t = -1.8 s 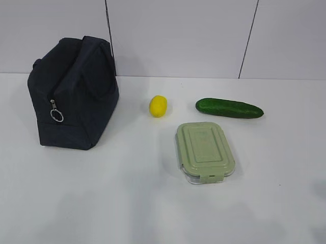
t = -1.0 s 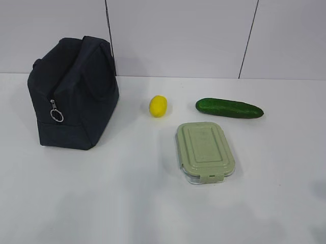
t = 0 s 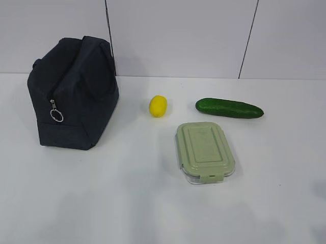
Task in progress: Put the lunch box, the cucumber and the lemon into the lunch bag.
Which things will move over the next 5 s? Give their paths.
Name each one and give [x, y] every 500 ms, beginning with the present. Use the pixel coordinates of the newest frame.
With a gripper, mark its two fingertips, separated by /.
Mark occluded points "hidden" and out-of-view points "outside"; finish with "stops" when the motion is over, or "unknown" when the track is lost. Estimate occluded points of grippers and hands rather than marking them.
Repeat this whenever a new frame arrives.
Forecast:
robot's right gripper: outside outside outside outside outside outside outside outside outside [314, 128]/outside [276, 128]/[297, 131]

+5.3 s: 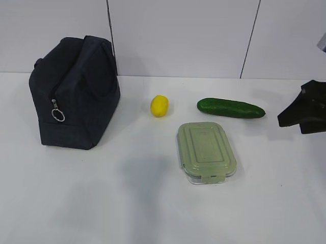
robot's right gripper: [279, 122]/[298, 128] [262, 127]/[276, 134] [240, 126]/[251, 134] [228, 128]/[238, 142] [228, 128]/[238, 141] [227, 125]/[237, 138] [221, 139]/[230, 153] [214, 140]/[224, 154] [214, 136]/[223, 150] [214, 137]/[224, 150] [207, 143]/[216, 156]

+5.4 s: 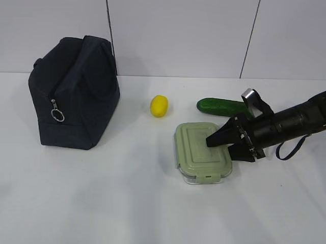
green-lidded lunch box: [203, 152] [200, 153] [200, 153] [199, 153] [198, 154] stops

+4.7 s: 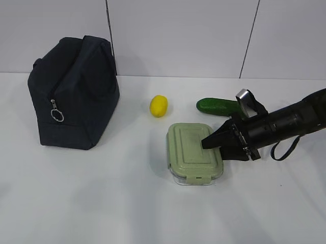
navy lunch bag: [73, 94] [73, 94] [73, 94] [73, 94] [72, 94] [68, 94] [63, 95] [61, 95] [60, 95] [62, 95] [64, 95]
green-lidded lunch box: [195, 154] [196, 151] [197, 149] [196, 136] [196, 126] [196, 122] [197, 119] [197, 116] [197, 114] [196, 113] [196, 111]
yellow lemon: [158, 106] [158, 106] [158, 106] [158, 106] [157, 106] [154, 106] [151, 106] [149, 106] [148, 106] [150, 106] [151, 106]
robot's left gripper: outside outside outside outside outside outside outside outside outside/[1, 11] [29, 44]/[38, 37] [49, 65]/[61, 57]
robot's right gripper: [203, 146]/[210, 155] [205, 142]/[212, 151] [205, 141]/[213, 151] [204, 131]/[211, 142] [205, 117]/[212, 127] [205, 116]/[212, 126] [206, 111]/[213, 121] [206, 107]/[213, 117] [206, 106]/[214, 117] [206, 104]/[213, 115] [206, 103]/[213, 114]

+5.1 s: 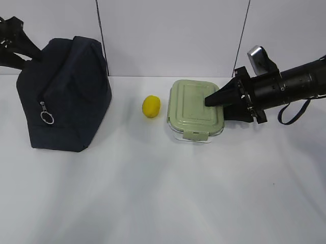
navy lunch bag: [64, 95] [64, 95] [66, 93] [62, 92] [72, 91] [87, 91] [102, 92] [114, 93] [121, 94] [127, 95] [130, 96]
green-lidded lunch box: [196, 111] [194, 110] [192, 107] [191, 91] [188, 78] [177, 62] [162, 44] [153, 31] [154, 28] [156, 26] [161, 42]
yellow lemon: [151, 106] [151, 106] [153, 106] [153, 106] [153, 106] [154, 106] [156, 106] [159, 107] [164, 108] [167, 109] [172, 110]
robot's left gripper: [50, 65]/[63, 57] [61, 71]/[70, 65] [67, 66]/[68, 66] [64, 68]/[65, 68] [76, 60]/[77, 60] [93, 62]/[94, 61] [110, 61]/[111, 61] [127, 63]/[128, 63] [132, 64]/[133, 64] [136, 63]/[137, 63] [148, 71]/[149, 70]
robot's right gripper: [206, 103]/[213, 114] [203, 102]/[210, 113] [203, 100]/[210, 112] [202, 85]/[208, 98] [201, 68]/[208, 82] [183, 46]/[190, 60] [176, 29]/[181, 45] [168, 23]/[172, 41] [168, 13]/[172, 32] [170, 18]/[174, 34] [171, 26]/[177, 41]

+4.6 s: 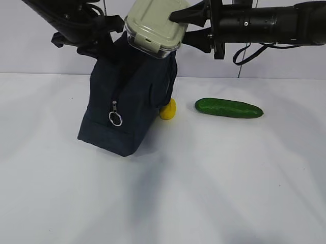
navy lunch bag: [128, 95] [131, 97] [133, 99] [134, 100] [132, 99] [127, 87] [126, 88] [128, 99] [119, 98] [117, 99] [115, 99]
green-lidded lunch box: [157, 26] [162, 46] [167, 66] [165, 79] [155, 84] [145, 74] [140, 74] [133, 98] hidden hidden hidden
yellow lemon: [167, 109] [173, 110] [179, 112] [183, 113] stops
robot's left gripper: [139, 64]/[140, 64] [148, 70]/[149, 70] [150, 69]/[151, 68] [155, 66]/[156, 66] [161, 65]/[162, 64] [168, 61]/[169, 61] [172, 60]/[173, 59] [152, 67]/[153, 67] [128, 64]/[129, 63] [119, 66]/[120, 65] [118, 66]/[118, 66]
robot's right gripper: [170, 16]/[175, 33] [171, 31]/[177, 45] [173, 58]/[182, 68] [177, 75]/[186, 83] [162, 80]/[170, 90] [148, 67]/[157, 76] [143, 73]/[152, 80] [139, 75]/[149, 83] [151, 65]/[163, 68] [202, 88]/[213, 78] [229, 103]/[231, 87]

